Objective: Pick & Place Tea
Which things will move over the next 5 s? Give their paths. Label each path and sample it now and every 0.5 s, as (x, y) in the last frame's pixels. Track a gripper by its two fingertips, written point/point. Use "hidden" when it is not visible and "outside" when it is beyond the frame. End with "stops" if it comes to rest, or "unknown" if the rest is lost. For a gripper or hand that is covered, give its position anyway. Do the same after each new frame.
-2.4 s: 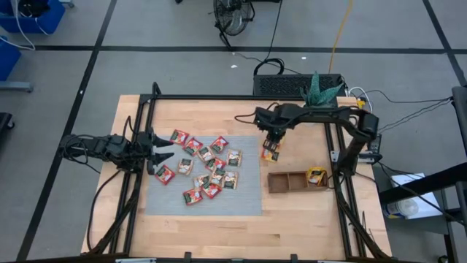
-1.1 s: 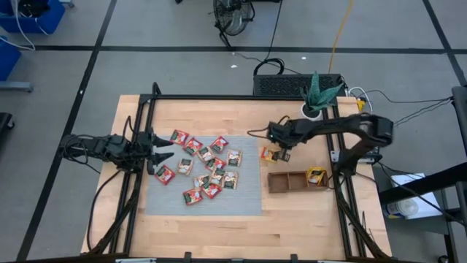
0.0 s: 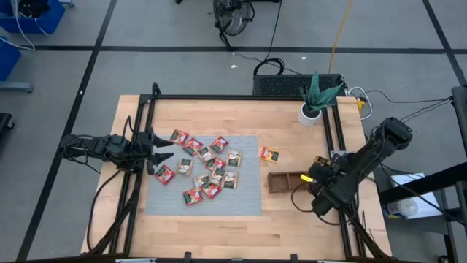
yellow tea packet: (320, 164) (317, 167) (315, 169) (314, 170) (313, 173) hidden hidden hidden hidden hidden hidden
robot's right gripper: (320, 166)/(320, 166) (316, 173)/(316, 173) (318, 174)/(319, 173) (317, 177)/(320, 173) (314, 180)/(317, 175) (314, 183)/(314, 183) (310, 178)/(310, 178) (315, 181)/(315, 181) (316, 184)/(316, 184) (313, 184)/(313, 184) (292, 165)/(292, 165)

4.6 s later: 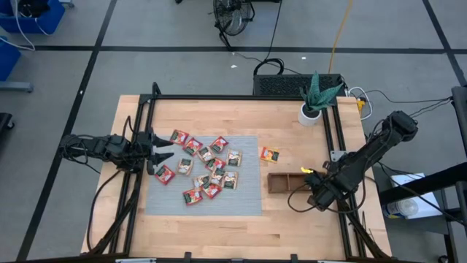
yellow tea packet: (270, 155) (270, 155) (270, 155) hidden (269, 155) (269, 155) (268, 154) (266, 153) hidden (303, 173) (312, 177)
robot's right gripper: (314, 183)/(314, 183) (286, 163)/(286, 163) (267, 153)/(268, 146) (264, 159)/(266, 148) (268, 156)/(268, 153) (264, 152)/(264, 149) (271, 160)/(273, 149) (271, 155)/(271, 154) (274, 148)/(275, 147) (307, 172)/(307, 172) (320, 180)/(319, 179)

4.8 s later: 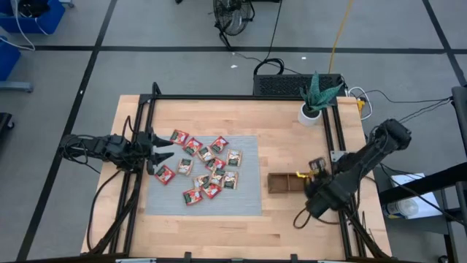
yellow tea packet: (313, 175) (311, 179) (312, 178) (312, 178) (312, 178) (312, 178) hidden hidden (312, 187) (313, 186) (314, 183)
robot's right gripper: (320, 178)/(320, 177) (322, 178)/(322, 177) (325, 177)/(325, 176) (327, 180)/(324, 176) (329, 178)/(326, 172) (327, 178)/(324, 173) (322, 180)/(320, 176) (309, 174)/(310, 171) (297, 206)/(297, 206) (309, 199)/(309, 199) (316, 191)/(316, 191)

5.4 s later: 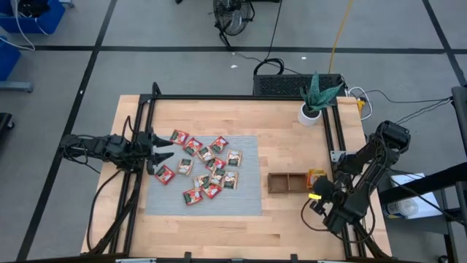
robot's right gripper: (319, 185)/(319, 185) (317, 183)/(317, 183) (317, 179)/(319, 174) (308, 176)/(309, 168) (308, 182)/(308, 174) (305, 182)/(305, 178) (298, 217)/(298, 217) (313, 211)/(313, 211) (314, 199)/(314, 199) (318, 188)/(318, 188) (315, 177)/(315, 177)

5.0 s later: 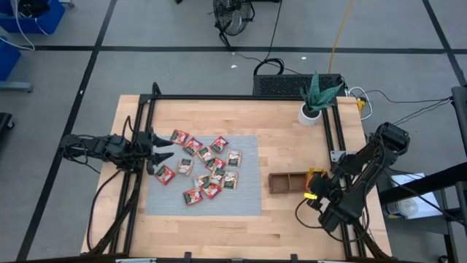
robot's right gripper: (315, 177)/(315, 177) (313, 201)/(313, 201) (307, 191)/(307, 191) (308, 184)/(308, 184) (312, 174)/(312, 174) (308, 163)/(308, 163) (321, 174)/(321, 174) (321, 177)/(321, 177) (314, 175)/(314, 175) (297, 173)/(297, 173) (285, 183)/(285, 183)

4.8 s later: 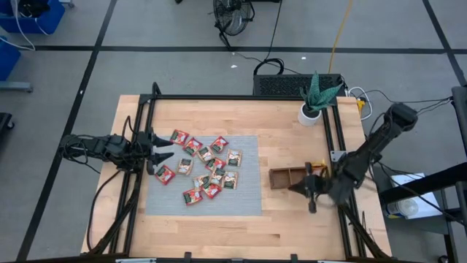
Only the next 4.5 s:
robot's right gripper: (287, 188)/(287, 188) (281, 164)/(281, 164) (294, 146)/(294, 146) (295, 159)/(295, 159) (294, 159)/(294, 159) (291, 158)/(291, 158) (330, 162)/(330, 162) (337, 170)/(337, 170) (331, 173)/(331, 173) (327, 177)/(327, 177)

